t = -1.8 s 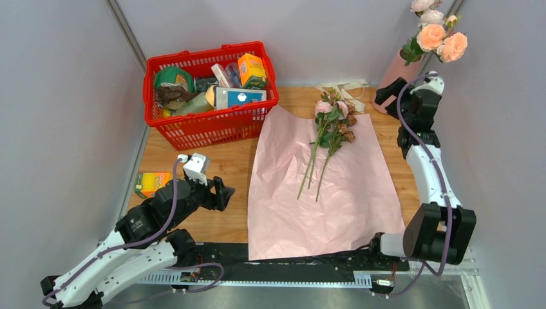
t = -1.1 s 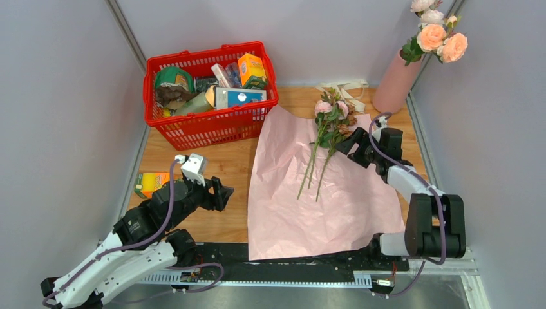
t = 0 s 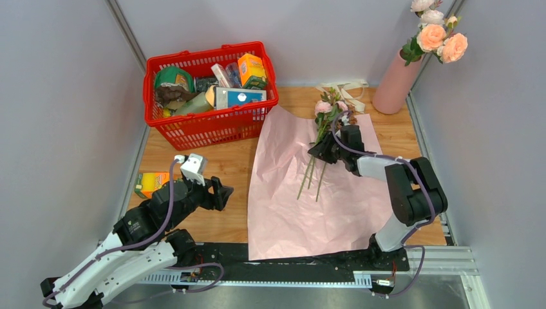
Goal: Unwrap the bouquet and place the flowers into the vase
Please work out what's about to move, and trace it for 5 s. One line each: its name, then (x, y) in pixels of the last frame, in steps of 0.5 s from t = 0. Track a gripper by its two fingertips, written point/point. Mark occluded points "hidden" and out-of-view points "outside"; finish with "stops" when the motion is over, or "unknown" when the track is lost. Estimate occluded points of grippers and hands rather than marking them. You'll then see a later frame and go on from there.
brown rose stem: (338, 143) (336, 141) (335, 139) (333, 138) (331, 137) (331, 136) (331, 136) (331, 135) (330, 134) (331, 133) (334, 131)
pink rose stem: (325, 137) (322, 134) (322, 133) (321, 129) (320, 126) (318, 128) (317, 133) stops
robot's right gripper: (309, 151)/(314, 154) (307, 150)/(311, 153) (308, 151)/(311, 152) (306, 151)/(309, 152) (310, 144)/(310, 144) (311, 142)/(311, 142) (314, 147)/(318, 149) (322, 146)/(327, 148) (320, 149)/(325, 151) (322, 148)/(322, 148) (331, 134)/(331, 134)

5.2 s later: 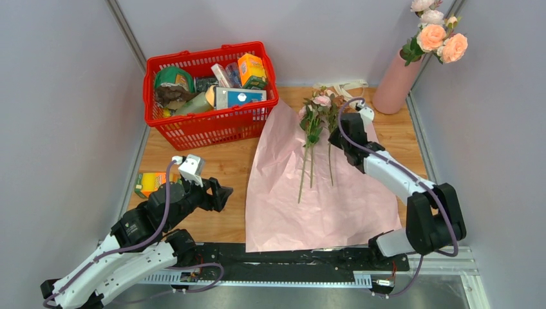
brown rose stem: (335, 130) (337, 143) (334, 145) (332, 145) (331, 145) (331, 144) (332, 142) (335, 135) (350, 108) (358, 97) (368, 55)
pink rose stem: (315, 135) (316, 145) (317, 145) (317, 145) (315, 145) (314, 144) (314, 144) (314, 145) (322, 145) (336, 153) (340, 154)
peach rose stem: (311, 129) (313, 142) (313, 143) (313, 143) (313, 143) (312, 143) (312, 143) (313, 143) (322, 143) (329, 141) (329, 141)
robot's left gripper: (214, 182)/(232, 188) (252, 180)/(266, 184) (289, 186)/(303, 187) (308, 187)/(320, 188) (320, 187)/(320, 187) (318, 186)/(318, 186) (317, 185)/(317, 185) (315, 184)/(315, 184) (308, 172)/(317, 175) (296, 162)/(309, 167) (275, 166)/(289, 172)
robot's right gripper: (333, 134)/(333, 134) (332, 150)/(332, 150) (325, 154)/(325, 154) (323, 154)/(323, 154) (320, 155)/(322, 156) (320, 151)/(330, 158) (319, 151)/(329, 158) (326, 145)/(328, 146) (339, 128)/(340, 128) (343, 117)/(344, 117) (344, 92)/(345, 92)

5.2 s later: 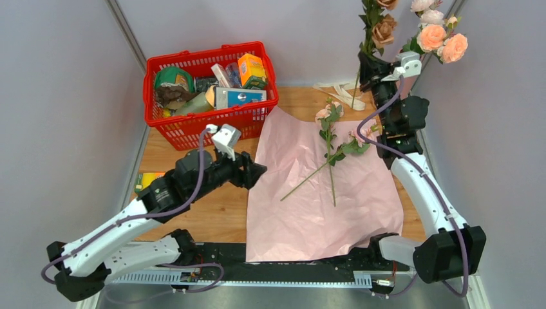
brown rose stem: (374, 32) (425, 17) (425, 13) (417, 24) (406, 29) (394, 30) (403, 32) stops
robot's left gripper: (251, 159)/(266, 167) (230, 172)/(246, 181) (230, 175)/(247, 184) (229, 175)/(246, 184) (229, 175)/(246, 184) (227, 174)/(244, 183) (226, 173)/(243, 182) (226, 173)/(243, 182) (218, 169)/(237, 178) stops
robot's right gripper: (363, 53)/(365, 52) (419, 14)/(421, 14) (421, 4)/(423, 4) (408, 31)/(409, 31) (401, 49)/(414, 50) (391, 52)/(411, 58) (373, 45)/(400, 47) (364, 38)/(391, 35) (338, 96)/(359, 102) (341, 141)/(354, 154) (342, 141)/(352, 155)

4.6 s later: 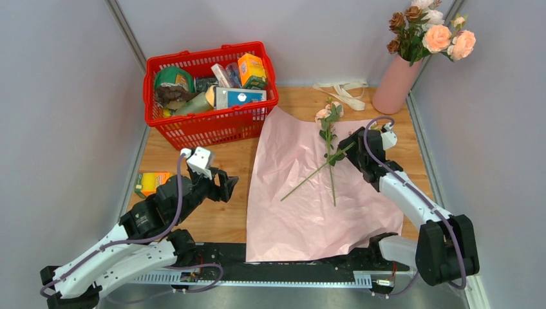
pink rose stem: (341, 154) (341, 154) (343, 151) (350, 139) (344, 142) (340, 147) (341, 143) (375, 82) (413, 36) (435, 15) (438, 9)
robot's left gripper: (219, 169)/(237, 177) (220, 169)/(238, 177) (219, 169)/(238, 177) (220, 169)/(238, 177) (220, 169)/(238, 177) (275, 179)/(290, 184) (295, 181)/(309, 187) (248, 164)/(265, 172) (214, 164)/(234, 172) stops
robot's right gripper: (341, 142)/(354, 156) (342, 142)/(351, 155) (343, 147)/(345, 151) (351, 131)/(352, 133) (345, 136)/(346, 137) (339, 147)/(340, 148) (340, 138)/(341, 139) (367, 74)/(369, 74) (428, 20)/(430, 20) outside outside

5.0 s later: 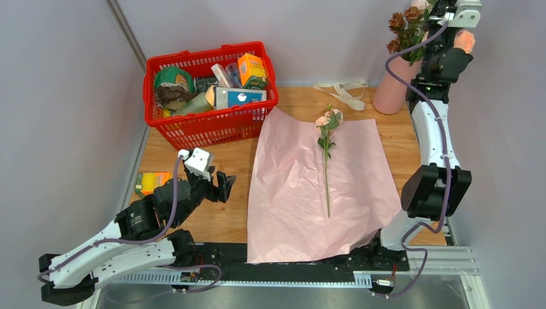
pink rose stem: (438, 9) (428, 20) (423, 29) (421, 34) stops
peach rose stem: (328, 145) (328, 145) (328, 145) (328, 145) (328, 145) (328, 145) (329, 145) (330, 137) (351, 102) (406, 53) (433, 25)
robot's right gripper: outside (426, 17)/(428, 17) (408, 50)/(419, 53) (403, 54)/(424, 65) (357, 108)/(372, 116) (330, 132)/(342, 136) (323, 139)/(334, 143) (327, 139)/(329, 140) (335, 103)/(336, 103) (376, 57)/(377, 57) (433, 33)/(434, 33)

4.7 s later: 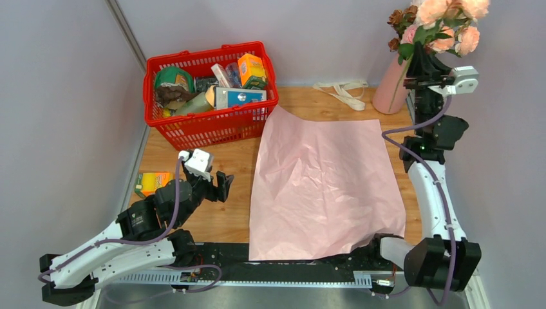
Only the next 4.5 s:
peach rose stem: (433, 29) (432, 21) (431, 13) (437, 12) (440, 27) (435, 40) (424, 45) (415, 50) stops
robot's left gripper: (213, 167)/(233, 175) (217, 168)/(236, 177) (220, 169)/(239, 178) (219, 168)/(238, 177) (219, 168)/(239, 177) (218, 168)/(238, 177) (216, 168)/(236, 177) (217, 168)/(236, 177) (224, 172)/(242, 179) (230, 175)/(248, 180)
robot's right gripper: (417, 41)/(418, 41) (439, 24)/(440, 24) (432, 12)/(433, 12) outside (432, 25)/(433, 25) (414, 49)/(418, 50) (405, 59)/(426, 68) (383, 89)/(404, 98) (323, 141)/(342, 140) (322, 157)/(340, 153)

